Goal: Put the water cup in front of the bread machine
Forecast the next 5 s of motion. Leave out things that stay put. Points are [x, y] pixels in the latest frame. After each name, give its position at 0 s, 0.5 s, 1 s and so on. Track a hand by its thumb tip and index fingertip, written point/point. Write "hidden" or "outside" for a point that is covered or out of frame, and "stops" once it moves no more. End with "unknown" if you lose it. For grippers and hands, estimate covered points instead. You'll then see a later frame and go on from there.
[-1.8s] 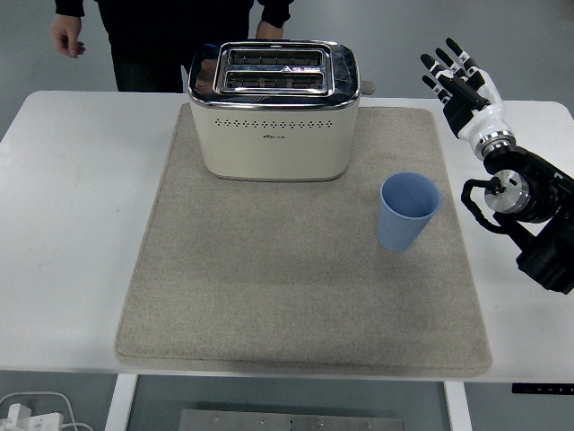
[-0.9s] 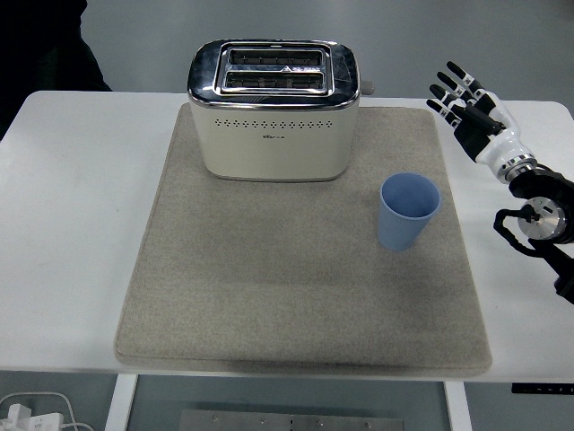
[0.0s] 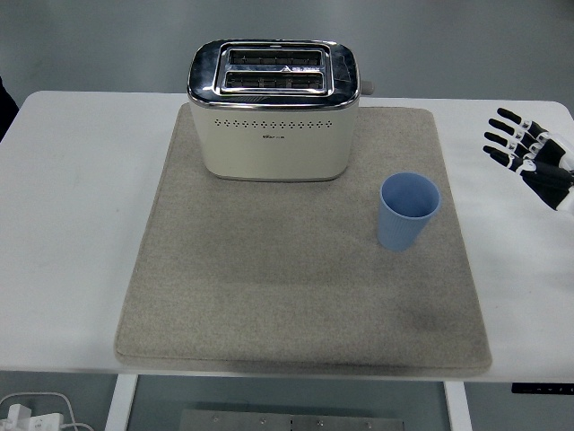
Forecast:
blue plastic cup: [407, 211] [407, 211] [407, 211] [407, 211] [407, 211] [407, 211] [405, 212] [400, 214] [394, 215] [389, 215] [380, 208]
black and white robot hand: [492, 154]/[499, 110] [491, 207]/[488, 153] [476, 231]/[471, 177] [453, 229]/[451, 174] [431, 227]/[431, 171] [417, 229]/[416, 172] [404, 229]/[404, 172] [390, 227]/[390, 171] [382, 227]/[382, 173] [377, 227]/[375, 176] [368, 218]/[365, 169]

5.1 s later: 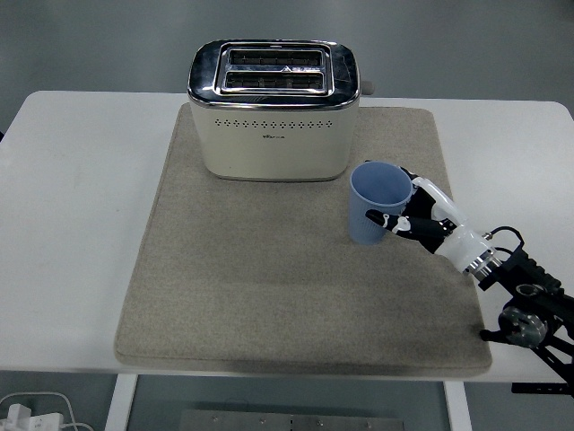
blue plastic cup: [378, 202] [338, 192] [295, 188] [265, 190] [265, 193] [264, 196] [264, 196] [267, 198] [269, 200] [272, 200] [275, 200]
black and white robot hand: [366, 213]/[363, 163] [326, 205]/[323, 153] [282, 202]/[278, 149] [252, 205]/[248, 152] [253, 207]/[249, 157] [250, 208]/[248, 159] [250, 210]/[248, 159] [251, 213]/[253, 156] [251, 215]/[257, 154] [259, 215]/[263, 155] [275, 215]/[280, 157]

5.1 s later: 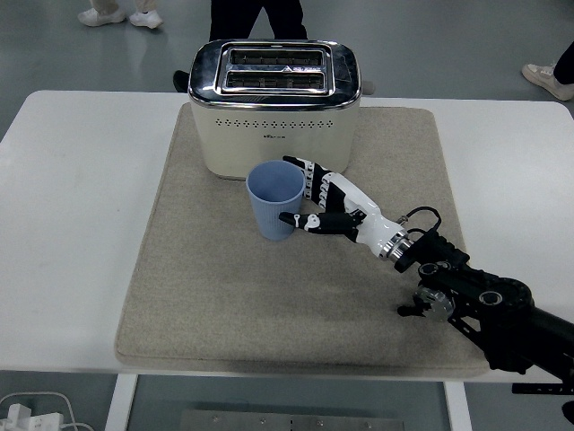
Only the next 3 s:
black and white robot hand: [279, 215]/[283, 158] [303, 213]/[307, 157] [352, 204]/[355, 150] [399, 187]/[403, 136] [431, 144]/[443, 97] [449, 124]/[449, 81] [447, 112]/[440, 70]

